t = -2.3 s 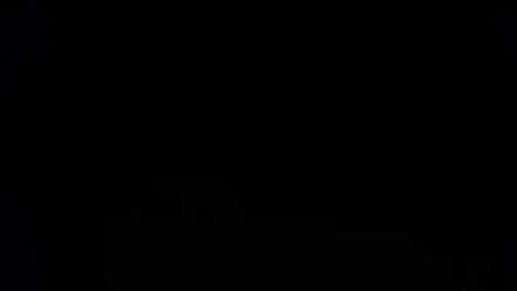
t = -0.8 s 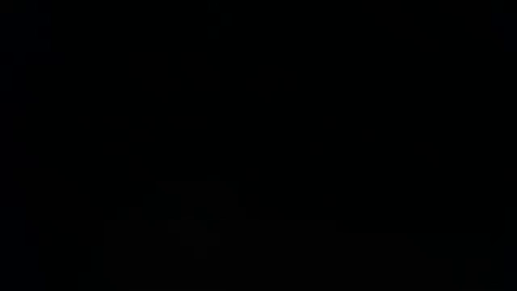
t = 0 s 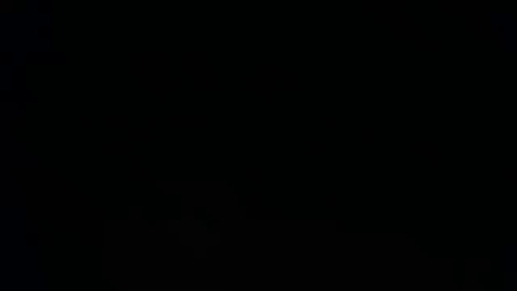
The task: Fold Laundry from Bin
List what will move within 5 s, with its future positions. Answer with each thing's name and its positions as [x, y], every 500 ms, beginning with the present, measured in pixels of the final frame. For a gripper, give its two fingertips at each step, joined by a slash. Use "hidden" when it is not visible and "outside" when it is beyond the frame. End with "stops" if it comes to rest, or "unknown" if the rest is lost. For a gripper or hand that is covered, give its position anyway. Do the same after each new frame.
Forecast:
blue plaid garment: [258, 145] [258, 145] [255, 191] [255, 191] [255, 191] [255, 191] [255, 191] [256, 184] [257, 166] [258, 149] [258, 145]
left gripper: outside outside [170, 166]/[178, 166] [170, 166]/[178, 166] [166, 167]/[183, 164] [154, 133]/[159, 124] [140, 90]/[128, 76] [131, 65]/[109, 47] outside outside outside
right gripper: outside outside [432, 174]/[444, 174] [443, 174]/[459, 174] [437, 174]/[466, 174] [448, 160]/[481, 160] [464, 143]/[498, 143] [473, 133]/[509, 133] outside outside outside

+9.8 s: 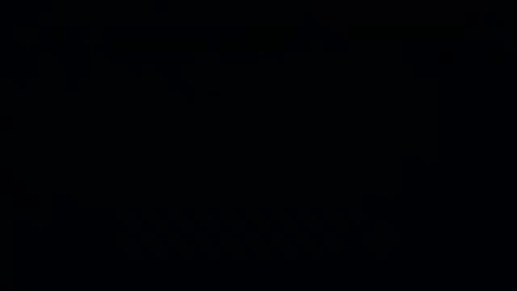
blue plaid garment: [258, 145] [258, 145] [258, 149] [255, 150] stops

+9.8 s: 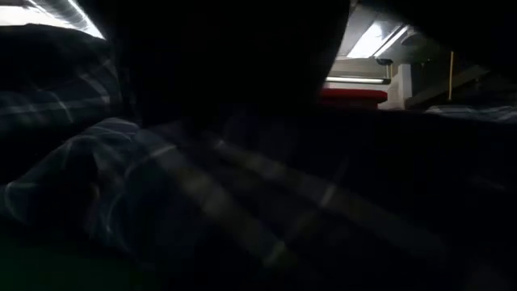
blue plaid garment: [260, 150] [279, 152] [292, 160] stops
left gripper: outside [53, 85]/[63, 85] [47, 107]/[57, 107] [50, 117]/[61, 117] [21, 106]/[33, 104] [8, 101]/[19, 99] [4, 101]/[16, 99] stops

